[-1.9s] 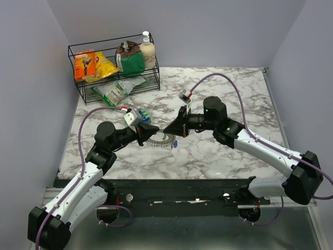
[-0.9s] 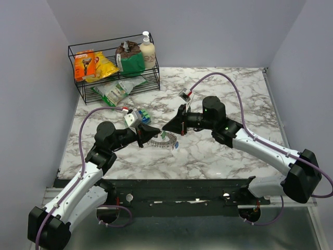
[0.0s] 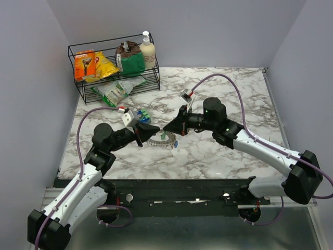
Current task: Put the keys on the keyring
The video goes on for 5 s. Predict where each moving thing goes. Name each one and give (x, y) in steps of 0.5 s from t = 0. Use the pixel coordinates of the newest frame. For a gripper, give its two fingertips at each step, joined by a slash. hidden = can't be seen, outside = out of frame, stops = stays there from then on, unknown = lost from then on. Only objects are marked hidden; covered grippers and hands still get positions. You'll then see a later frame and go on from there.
large metal keyring with small loops: (161, 139) (162, 139) (160, 139) (162, 140) (165, 141) (166, 142) (164, 143) (166, 144) (168, 145) (175, 148) (177, 151)
key with blue tag: (175, 145) (176, 146) (171, 149) (176, 149) (180, 151) (180, 151) (178, 151) (179, 153) (184, 155) (190, 155) (192, 159)
key with green tag: (163, 135) (164, 136) (162, 136) (164, 137) (168, 140) (168, 140) (168, 141) (170, 143) (173, 144) (178, 148) (180, 151)
robot's left gripper: (160, 127)/(160, 127) (159, 126)/(159, 126) (159, 125)/(159, 125) (160, 125)/(160, 125) (163, 129)/(163, 129) (164, 130)/(164, 130) (164, 131)/(164, 131) (164, 129)/(165, 133) (166, 119)/(169, 130) (174, 134)/(174, 142) (176, 140)/(176, 145)
robot's right gripper: (164, 129)/(164, 129) (164, 129)/(164, 129) (164, 132)/(166, 129) (167, 135)/(170, 126) (167, 135)/(168, 126) (166, 135)/(166, 128) (165, 133)/(165, 133) (167, 135)/(167, 135) (170, 137)/(170, 137) (175, 140)/(175, 140) (178, 143)/(178, 143)

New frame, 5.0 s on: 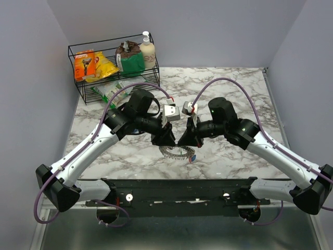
large metal keyring with small loops: (177, 151) (177, 151) (178, 149) (178, 147) (179, 147) (180, 147) (181, 147) (183, 148) stops
robot's left gripper: (176, 140)/(176, 145) (178, 142)/(178, 143) (179, 143)/(179, 143) (178, 141)/(178, 141) (178, 137)/(178, 137) (178, 136)/(178, 136) (179, 138)/(179, 138) stops
robot's right gripper: (178, 143)/(178, 143) (178, 143)/(178, 143) (179, 143)/(179, 143) (179, 146)/(180, 139) (182, 145)/(185, 135) (182, 144)/(183, 136) (185, 139)/(185, 132) (185, 145)/(184, 141) (186, 143)/(185, 137) (185, 142)/(184, 135) (184, 140)/(183, 136)

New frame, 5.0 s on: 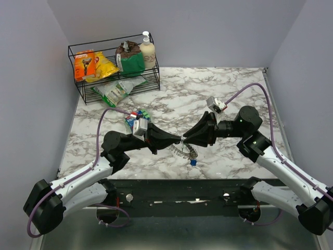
large metal keyring with small loops: (183, 149) (183, 148) (182, 151) (184, 154) (185, 150) (188, 149) (191, 150) stops
robot's left gripper: (181, 138)/(181, 138) (181, 138)/(181, 138) (180, 136)/(180, 139) (178, 133)/(180, 144) (175, 138)/(177, 148) (178, 142)/(179, 151) (185, 147)/(187, 154) (186, 143)/(188, 151) (187, 146)/(188, 149) (188, 146)/(188, 146) (184, 145)/(184, 145)
robot's right gripper: (184, 140)/(183, 136) (182, 139)/(182, 139) (182, 140)/(182, 140) (183, 144)/(183, 144) (184, 142)/(184, 142) (185, 142)/(185, 142) (188, 141)/(188, 141) stops

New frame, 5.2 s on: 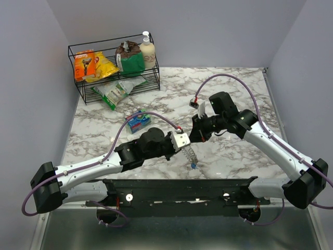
large metal keyring with small loops: (189, 152) (187, 151) (187, 153) (186, 152) (186, 149) (185, 151) (185, 155) (188, 156) (203, 157) stops
key with blue tag: (194, 166) (191, 166) (188, 168) (189, 168) (192, 167) (192, 168) (192, 171) hidden (195, 139) stops
key with green tag: hidden hidden hidden hidden (186, 151) (185, 151) (187, 151) (196, 147) hidden hidden hidden
robot's left gripper: (184, 146)/(184, 146) (183, 146)/(183, 146) (183, 148)/(183, 148) (179, 142)/(184, 154) (174, 134)/(183, 151) (172, 131)/(182, 147) (171, 131)/(182, 147) (170, 130)/(182, 146) (169, 129)/(181, 145) (169, 129)/(181, 144) (166, 124)/(180, 135)
robot's right gripper: (188, 141)/(188, 141) (188, 141)/(188, 141) (188, 144)/(188, 144) (188, 144)/(188, 144) (187, 143)/(187, 143) (186, 144)/(186, 144) (186, 146)/(186, 146) (189, 141)/(189, 141) (183, 135)/(183, 135) (181, 133)/(184, 131) (189, 135)/(198, 131)

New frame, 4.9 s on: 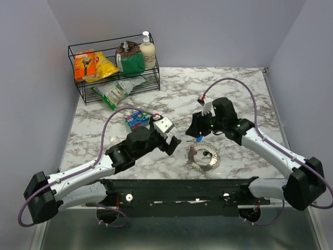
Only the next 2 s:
robot's left gripper: (168, 126)/(181, 140) (158, 120)/(172, 124) (137, 119)/(153, 117) (132, 117)/(149, 116) (132, 117)/(148, 116)
robot's right gripper: (186, 133)/(193, 130) (197, 132)/(211, 128) (215, 124)/(232, 124) stops

